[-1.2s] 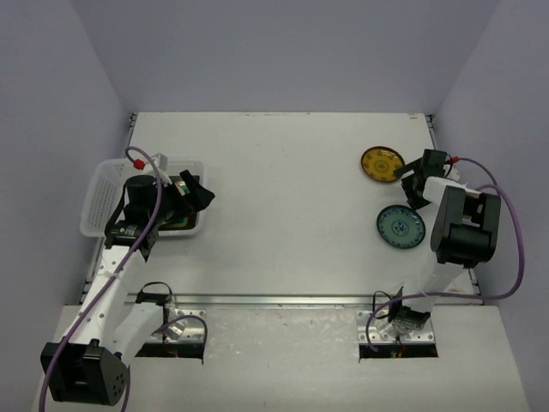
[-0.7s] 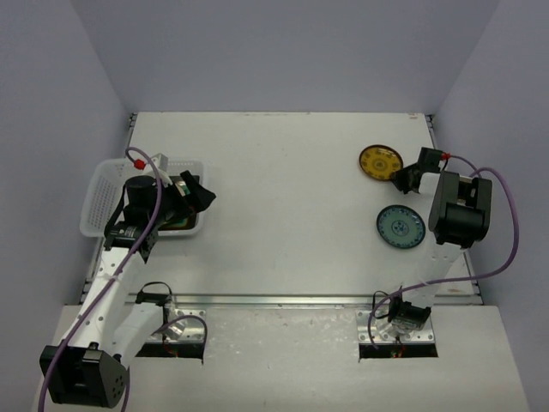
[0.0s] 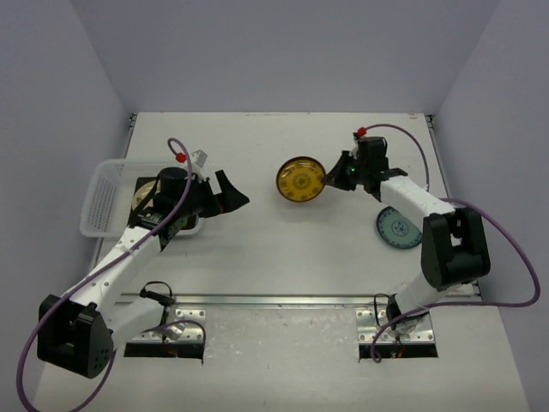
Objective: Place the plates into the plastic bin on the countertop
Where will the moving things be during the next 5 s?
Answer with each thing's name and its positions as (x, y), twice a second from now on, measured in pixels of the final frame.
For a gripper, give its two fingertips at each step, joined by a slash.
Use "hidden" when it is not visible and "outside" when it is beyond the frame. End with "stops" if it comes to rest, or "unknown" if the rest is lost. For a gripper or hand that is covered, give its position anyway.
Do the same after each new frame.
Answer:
yellow patterned plate: (301, 179) (269, 200) (160, 170) (155, 200) (160, 202) stops
blue-green patterned plate: (401, 227) (401, 227) (401, 227) (401, 227) (401, 227) (401, 227) (401, 227) (400, 224) (266, 220) (222, 201) (164, 184)
robot's left gripper: (226, 202)/(248, 200) (250, 207)/(250, 207) (152, 181)/(152, 180) (137, 214)/(148, 191) (150, 215)/(167, 193) (176, 196)/(200, 188) (184, 203)/(208, 197) (189, 204)/(213, 199) (225, 218)/(240, 210) (235, 216)/(235, 216) (143, 182)/(144, 182)
robot's right gripper: (325, 180)/(325, 180) (288, 198)/(288, 198) (301, 202)/(317, 210) (315, 200)/(331, 207) (347, 200)/(374, 205) (366, 221)/(394, 216) (376, 225)/(386, 223) (372, 223)/(372, 223) (270, 241)/(270, 241) (249, 255)/(248, 245) (278, 225)/(296, 198)

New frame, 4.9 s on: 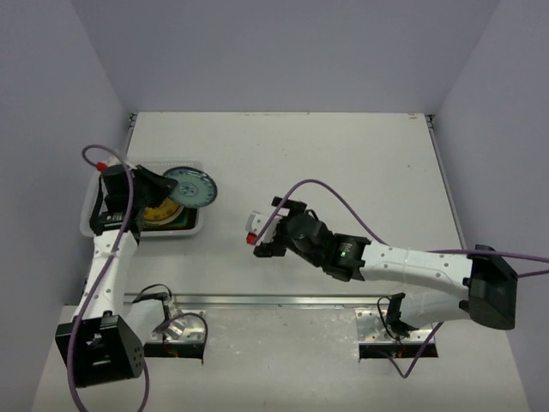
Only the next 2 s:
blue-green patterned plate: (190, 187) (155, 199) stops
robot's left gripper: (176, 182)/(176, 182) (126, 203)/(138, 178) (133, 215)/(150, 190) (149, 198)/(174, 181) (128, 194)/(164, 186)
robot's right gripper: (264, 234)/(277, 203) (285, 226)/(307, 201) (300, 222)/(326, 204) (317, 216)/(346, 202) (380, 213)/(418, 206)

